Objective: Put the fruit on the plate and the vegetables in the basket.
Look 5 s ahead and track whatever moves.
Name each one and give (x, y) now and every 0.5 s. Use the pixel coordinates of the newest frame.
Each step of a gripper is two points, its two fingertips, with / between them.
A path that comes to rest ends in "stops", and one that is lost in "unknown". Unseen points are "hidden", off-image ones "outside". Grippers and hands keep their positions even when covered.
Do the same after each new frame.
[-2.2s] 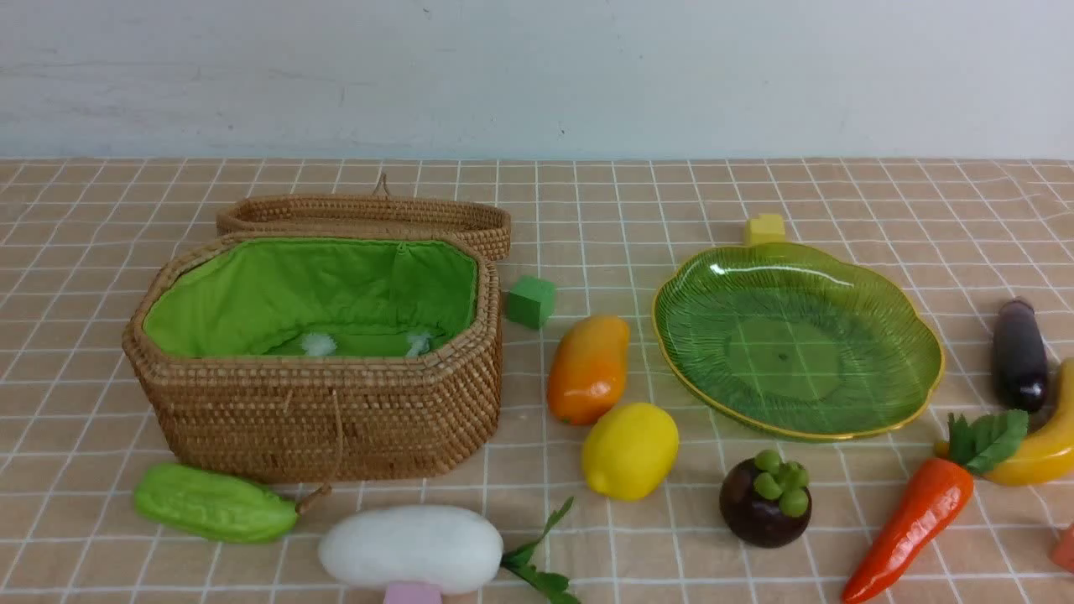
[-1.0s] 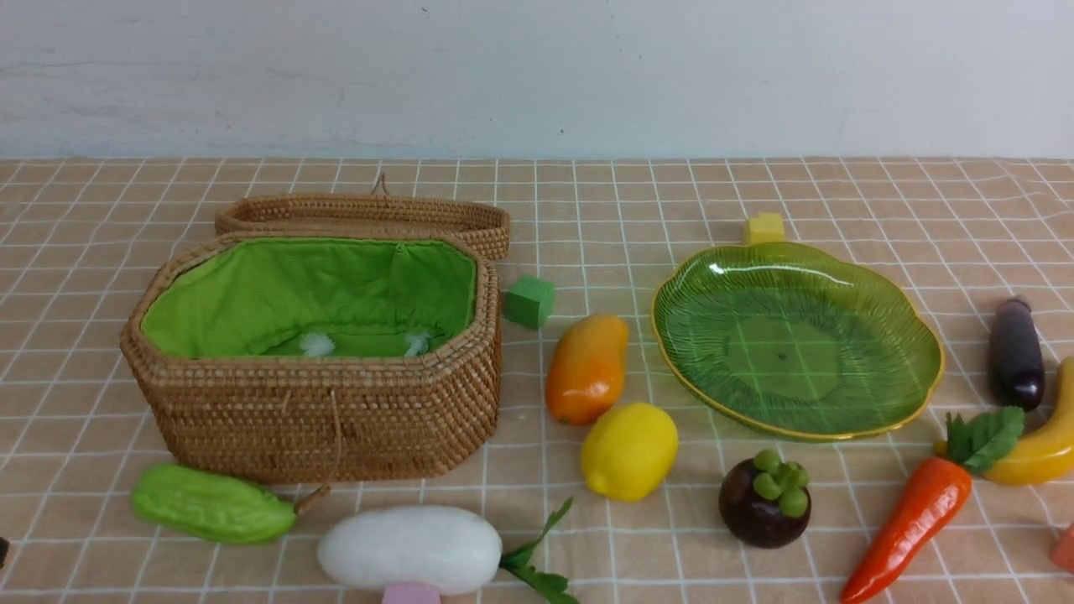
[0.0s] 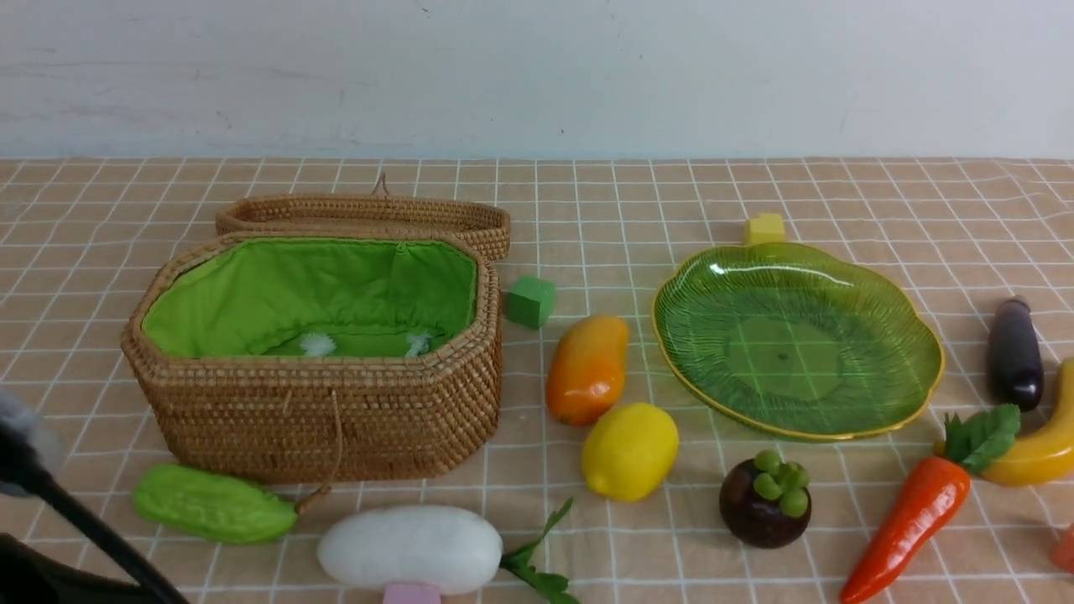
green bitter gourd: (213, 505) (213, 505) (213, 505) (213, 505) (213, 505) (193, 545) (173, 575) (123, 462) (198, 295) (313, 309) hidden
orange carrot with leaves: (926, 500) (926, 500) (926, 500) (926, 499) (925, 498) (911, 493) stops
robot's left gripper: outside (186, 553)/(186, 553) (214, 503)/(215, 561) (252, 471)/(228, 548) (248, 494)/(231, 547) (235, 516)/(215, 580) (240, 557)/outside (188, 570)/outside (264, 149)/(289, 208) (322, 176)/(374, 250) (382, 424)/(400, 479)

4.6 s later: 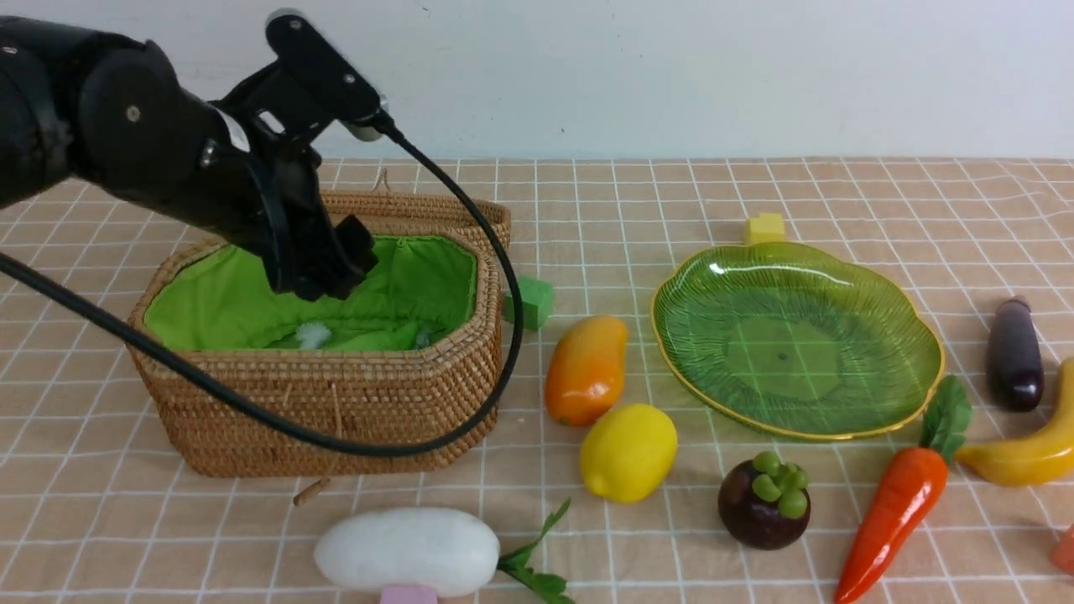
white radish with leaves: (425, 550) (425, 550) (425, 550) (425, 550) (416, 532) (406, 510) (396, 470) (388, 404) (383, 356) (383, 356) hidden
robot's left gripper: (309, 198)/(367, 262) (418, 474)/(431, 536) (419, 532)/(446, 586) (443, 511)/(458, 581) (450, 498)/(454, 583) (454, 507)/(455, 582) (372, 285)/(387, 376) (320, 206)/(360, 285) (336, 276)/(404, 302) (615, 400)/(638, 409) (607, 385)/(684, 440)

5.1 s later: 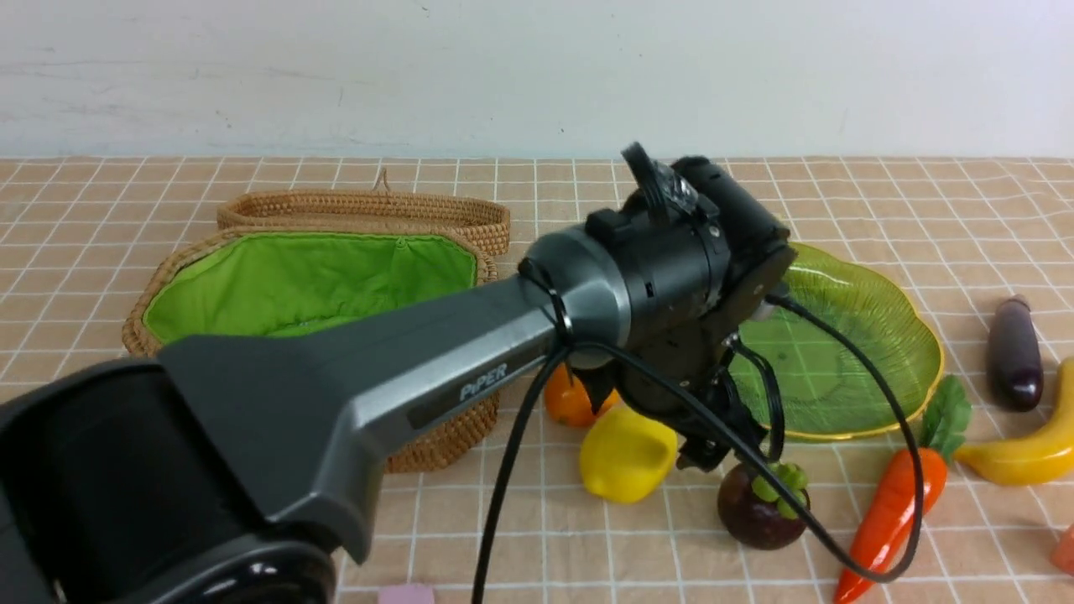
yellow lemon: (629, 451) (624, 454) (668, 429) (745, 385) (815, 333) (841, 324) (845, 321) (847, 324) (849, 328) (859, 333) (860, 334)
orange mango: (587, 369) hidden hidden hidden (587, 369) (587, 369) (587, 369) (648, 341) (725, 306) (771, 301) (779, 297)
robot's left gripper: (608, 395)/(683, 451) (605, 423)/(666, 477) (644, 372)/(711, 421) (771, 313)/(838, 349) (734, 287)/(814, 322) (607, 285)/(669, 314) (564, 342)/(629, 382) (552, 351)/(609, 387) (708, 261)/(776, 290) (696, 289)/(775, 321) (590, 16)/(602, 17)

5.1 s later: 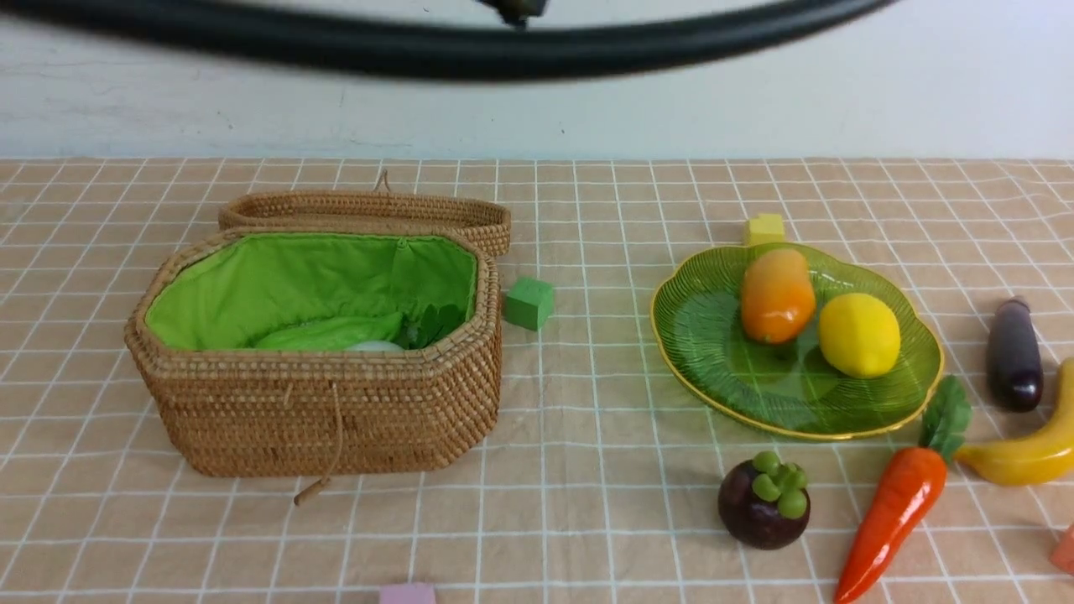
dark purple mangosteen: (765, 500) (765, 500) (765, 500) (748, 515) (755, 303) (765, 359) (801, 394) (819, 394) stops
orange carrot with leaves: (905, 492) (905, 492) (905, 492) (905, 492) (905, 492) (905, 492) (905, 492) (905, 492) (898, 500) (905, 512) (1000, 525)
robot's left gripper: outside (83, 472)/(83, 472) (29, 579)/(29, 579) outside (30, 554)/(30, 554) (33, 562)/(33, 562) (50, 593)/(50, 593) outside stops
robot's right gripper: outside (830, 505)/(867, 497) (727, 500)/(817, 482) (703, 523)/(778, 508) (712, 293)/(784, 283) (727, 292)/(805, 281) (905, 517)/(953, 532) (854, 509)/(926, 539) (863, 515)/(907, 534) (862, 534)/(907, 553) (955, 556)/(1008, 575)

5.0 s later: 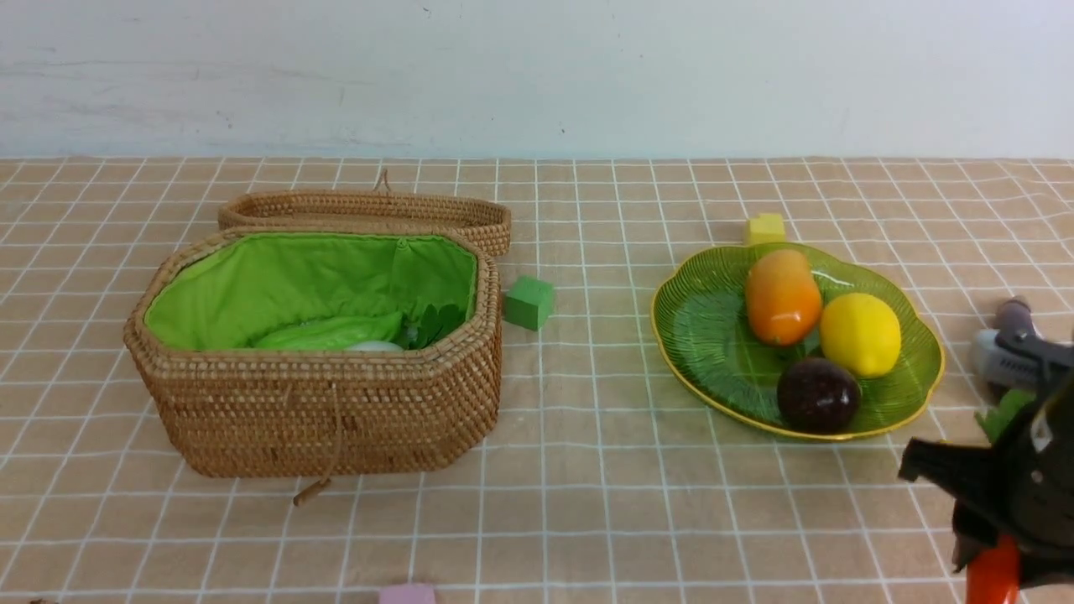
orange carrot with leaves: (1000, 525) (639, 144) (255, 225) (284, 255) (313, 285) (336, 309) stops
yellow banana: hidden (1037, 440) hidden hidden hidden (1035, 438) (1026, 428) (1028, 422) (1044, 374) (1063, 315) (812, 286)
dark purple eggplant: (1017, 356) (1017, 356) hidden hidden hidden (1011, 352) (981, 334) (988, 339) (976, 333) (957, 324) (971, 314)
robot's left gripper: outside (2, 495)/(3, 495) outside outside (20, 486)/(20, 486) (29, 501)/(29, 501) (30, 503)/(30, 503) (37, 515)/(37, 515) stops
robot's right gripper: (955, 556)/(1008, 575) (606, 202)/(650, 189) (299, 279)/(324, 241) (443, 198)/(509, 142) (1053, 228)/outside (1038, 423)/outside (1029, 437)/(1065, 455) (1023, 402)/outside (1004, 433)/(1065, 463) outside (760, 283)/(799, 294)

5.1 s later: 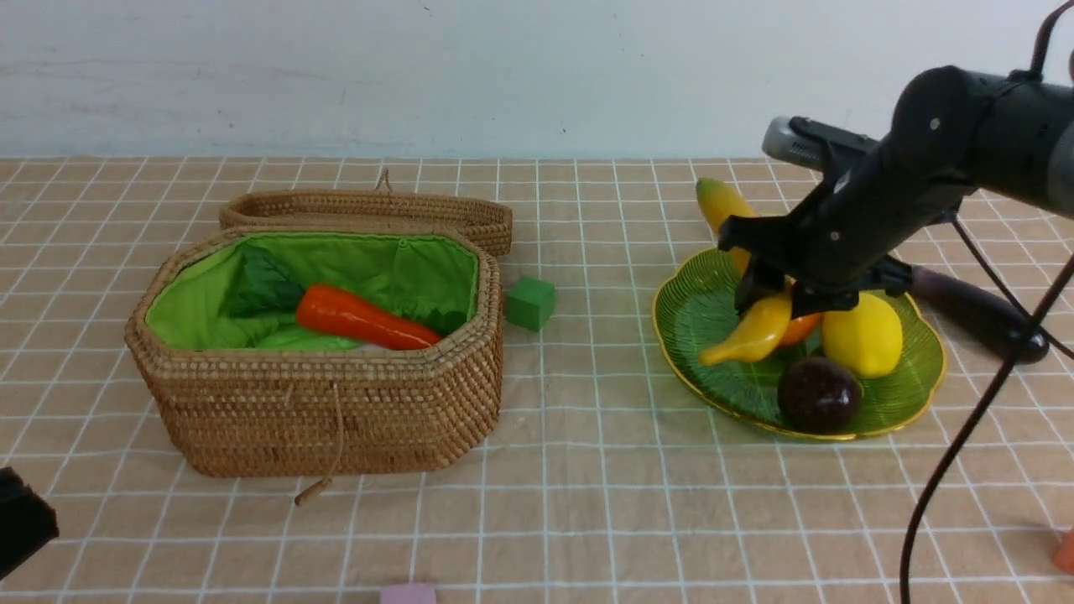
yellow banana: (748, 282) (742, 342) stops
dark purple eggplant: (975, 312) (965, 317) (965, 317) (968, 309) (757, 220) (492, 111) (347, 224) (325, 330) stops
robot's left gripper: (31, 503)/(32, 506) (25, 494)/(26, 496) outside (14, 479)/(16, 482) (16, 482)/(18, 486) outside outside outside (14, 541)/(16, 544) (92, 587)/(95, 589) (92, 599)/(96, 602)
robot's right gripper: (742, 297)/(780, 307) (742, 278)/(816, 291) (1000, 267)/(1061, 255) (958, 327)/(1013, 315) (970, 329)/(1013, 323) (662, 107)/(700, 89) (303, 269)/(343, 223) (402, 205)/(461, 159) (972, 327)/(978, 325) outside outside

